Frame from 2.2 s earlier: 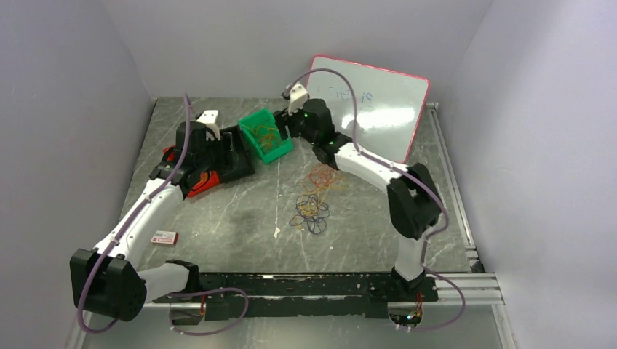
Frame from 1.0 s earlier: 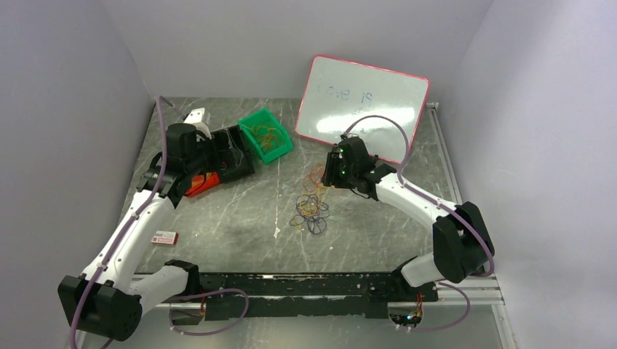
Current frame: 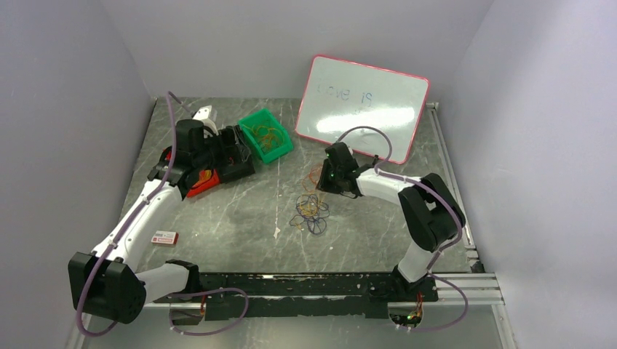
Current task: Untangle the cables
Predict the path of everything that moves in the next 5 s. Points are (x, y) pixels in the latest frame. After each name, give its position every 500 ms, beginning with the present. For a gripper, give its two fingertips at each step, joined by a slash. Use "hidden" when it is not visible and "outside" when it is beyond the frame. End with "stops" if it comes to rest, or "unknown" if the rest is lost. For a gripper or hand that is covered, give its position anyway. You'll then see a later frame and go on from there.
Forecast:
yellow cable: (308, 204) (309, 202) (317, 186) (320, 174) (314, 171) (309, 167) (307, 159) (306, 153) (311, 150) (314, 149) (320, 148)
dark purple cable: (311, 214) (312, 212) (316, 197) (317, 186) (312, 182) (308, 179) (308, 171) (308, 178) (309, 179) stops
robot's left gripper: (224, 155)/(249, 150) (224, 155)/(249, 150) (227, 149)/(251, 146) (264, 140)/(282, 153) (280, 135)/(297, 154) (293, 143)/(309, 160) (298, 154)/(309, 164) (305, 168)/(306, 169) (300, 181)/(306, 186) (299, 187)/(300, 188) (295, 188)/(301, 193)
robot's right gripper: (317, 187)/(321, 188) (319, 186)/(319, 186) (323, 168)/(324, 168) (315, 131)/(315, 131) (311, 129)/(311, 129) (306, 128)/(306, 128) (304, 112)/(304, 112) (309, 103)/(309, 103) (322, 93)/(322, 93) (334, 88)/(334, 88) (350, 76)/(350, 76)

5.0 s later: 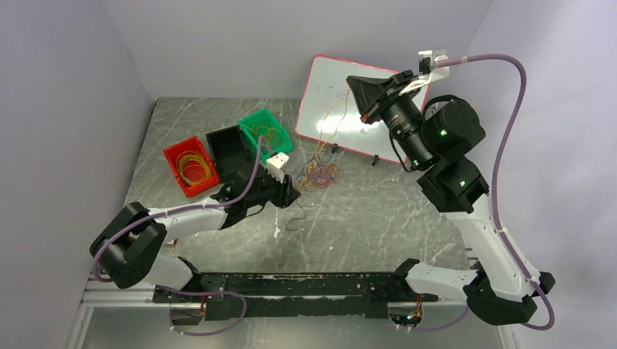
yellow cable: (320, 148) (320, 149) (319, 154) (321, 166) (315, 169) (308, 168) (302, 174) (298, 169) (298, 151) stops
dark purple cable: (311, 181) (310, 179) (312, 185) (317, 195) (311, 197) (303, 197) (295, 198) (289, 191) (289, 175) stops
robot's left gripper: (294, 189)/(301, 194) (295, 193)/(296, 194) (283, 182)/(299, 193) (274, 160)/(294, 180) (298, 142)/(315, 167) (316, 155)/(320, 162) (308, 160)/(309, 161) (297, 153)/(298, 153) (301, 123)/(301, 124) stops
robot's right gripper: (349, 76)/(350, 76) (354, 79)/(354, 79) (346, 93)/(346, 93) (330, 108)/(330, 108) (315, 114)/(315, 114) (309, 108)/(309, 108) (344, 105)/(345, 105) (349, 128)/(354, 129) (345, 157)/(360, 155) (322, 161)/(334, 157) (300, 174)/(308, 167)

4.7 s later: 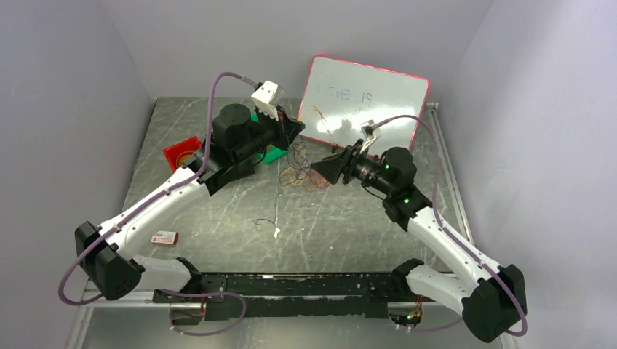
yellow cable: (300, 152) (300, 152) (300, 152) (286, 116) (268, 95) (250, 75) (239, 59) (247, 56) (255, 53) stops
dark purple cable: (290, 173) (290, 173) (290, 173) (286, 163) (281, 160) (276, 157) (271, 154) (263, 152) (256, 150) (248, 144) (257, 153)
robot's left gripper: (304, 125)/(305, 125) (305, 125)/(306, 126) (306, 126)/(306, 126) (257, 88)/(257, 88) (220, 45)/(221, 45) (206, 7)/(207, 7) (217, 4)/(219, 4) (234, 11)/(235, 12) (243, 16)/(245, 17) stops
robot's right gripper: (312, 165)/(321, 160) (300, 167)/(308, 162) (302, 161)/(302, 161) (332, 186)/(332, 186) (347, 201)/(347, 201) (354, 218)/(354, 218) (344, 199)/(352, 200) (323, 170)/(340, 156) (277, 141)/(293, 117) (248, 137)/(262, 115) (261, 130)/(261, 130)

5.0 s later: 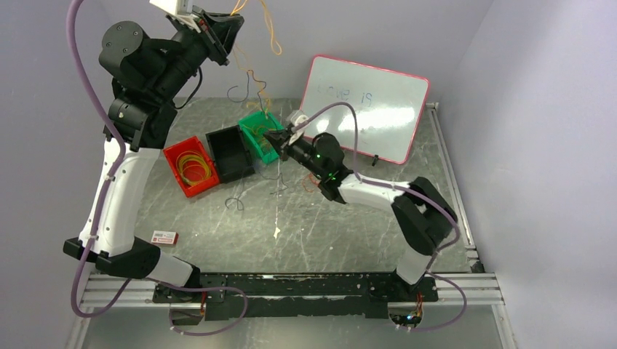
yellow cable: (255, 52) (234, 47) (241, 55) (260, 97) (262, 114) (268, 104) (269, 108) (268, 109) (263, 117) (262, 123) (263, 127)
dark purple cable: (258, 154) (289, 207) (299, 216) (311, 222) stops
robot's left gripper: (242, 16)/(243, 17) (219, 3)/(220, 4) (217, 10)/(218, 10) (251, 64)/(251, 64) (256, 81)/(257, 81) (254, 72)/(255, 72) (262, 84)/(263, 84) (264, 85)/(264, 85) (254, 102)/(254, 102) (249, 107)/(249, 108) (265, 97)/(266, 97)
robot's right gripper: (264, 132)/(264, 132) (316, 188)/(316, 188) (320, 192)/(323, 191) (313, 193)/(330, 182) (316, 195)/(334, 184) (314, 198)/(331, 187) (313, 199)/(330, 189) (312, 201)/(328, 190) (310, 202)/(325, 191) stops

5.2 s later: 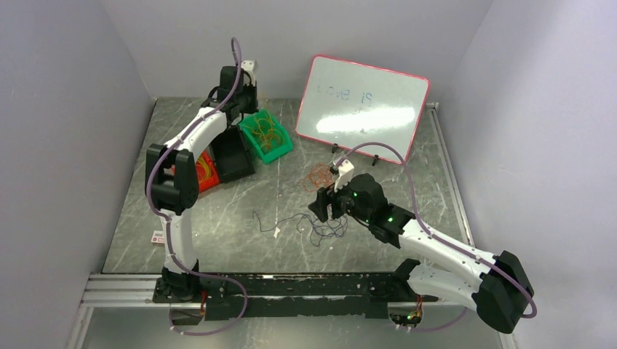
dark purple cable: (312, 226) (312, 226) (312, 226) (312, 226) (312, 226) (312, 226) (312, 225) (312, 225) (311, 220) (308, 210) (311, 195)
robot's left gripper: (260, 105)/(260, 105) (257, 117)/(257, 117) (267, 129)/(268, 129) (263, 137)/(274, 134) (260, 129)/(274, 125) (254, 112)/(270, 108) (242, 114)/(258, 113) (248, 150)/(263, 152) (254, 155)/(268, 158) (262, 153)/(276, 157) (275, 156)/(291, 175)
robot's right gripper: (309, 205)/(325, 195) (310, 207)/(325, 196) (310, 207)/(325, 197) (311, 207)/(326, 197) (311, 207)/(326, 197) (311, 206)/(327, 196) (324, 193)/(343, 189) (332, 212)/(349, 210) (337, 211)/(341, 211) (332, 181)/(332, 181) (335, 147)/(335, 147)

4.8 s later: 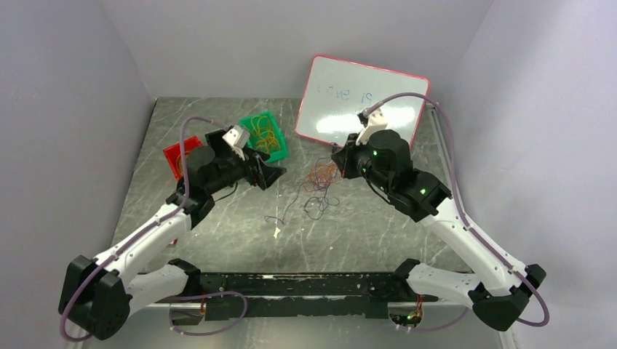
dark purple cable: (310, 200) (313, 184) (308, 178) (315, 167) (320, 156) (331, 142) (339, 138) (340, 138) (348, 130) (365, 120) (385, 116)
robot's left gripper: (270, 156)/(286, 169) (295, 159)/(309, 185) (310, 159)/(326, 182) (316, 175)/(320, 181) (311, 192)/(311, 193) (303, 196)/(303, 197) (298, 199)/(301, 202) (296, 200)/(302, 205) (296, 211)/(296, 212) (297, 213)/(298, 213) (282, 201)/(282, 201)
robot's right gripper: (334, 155)/(334, 155) (328, 138)/(328, 138) (315, 133)/(316, 133) (324, 92)/(324, 92) (344, 65)/(344, 65) (375, 48)/(375, 48) (389, 45)/(389, 45) (358, 74)/(358, 74) (387, 52)/(388, 52) (467, 10)/(467, 10) outside

